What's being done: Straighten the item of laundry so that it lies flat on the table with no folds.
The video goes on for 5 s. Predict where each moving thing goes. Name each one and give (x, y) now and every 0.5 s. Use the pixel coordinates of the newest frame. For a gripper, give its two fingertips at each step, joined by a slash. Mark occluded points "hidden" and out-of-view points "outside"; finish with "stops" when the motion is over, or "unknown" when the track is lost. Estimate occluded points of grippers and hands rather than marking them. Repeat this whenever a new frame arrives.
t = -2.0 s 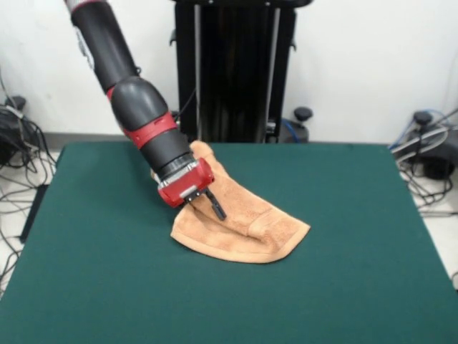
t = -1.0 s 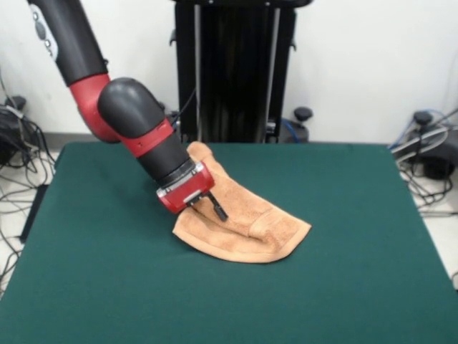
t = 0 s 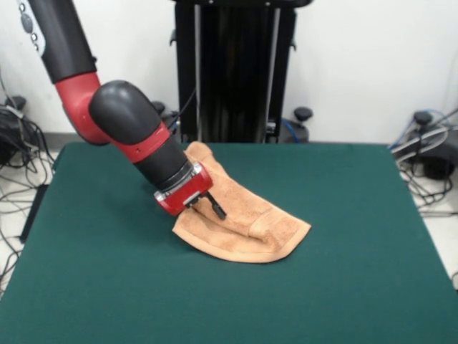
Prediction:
gripper: (222, 219)/(206, 233) (219, 218)/(203, 232) (213, 215)/(196, 229) (179, 215)/(161, 228) (166, 220)/(148, 230) (170, 222)/(152, 233) (169, 220)/(153, 234) (166, 219)/(152, 234) (166, 219)/(154, 234) (166, 219)/(154, 234) (170, 219)/(159, 234)

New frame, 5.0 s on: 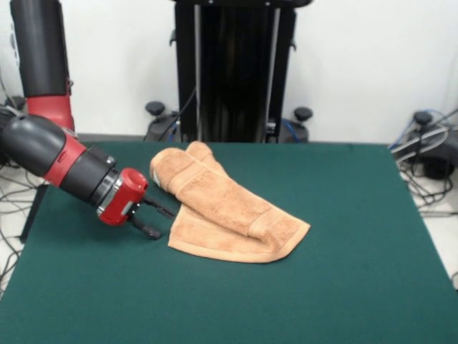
gripper: (170, 219)/(159, 234) (187, 219)/(176, 235) (190, 222)/(176, 236) (198, 228)/(179, 238) (195, 226)/(178, 238) (191, 224)/(176, 238) (181, 234)/(175, 239) (178, 237)/(178, 237) (179, 238)/(179, 238) (182, 240)/(182, 240) (186, 247)/(186, 247)

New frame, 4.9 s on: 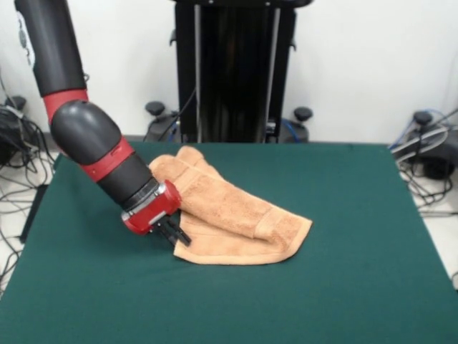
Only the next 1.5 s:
orange towel: (225, 214) (225, 216) (218, 222) (202, 241)
gripper: (186, 246)/(186, 246) (187, 250)/(187, 250) (183, 258)/(183, 258) (169, 276)/(169, 276)

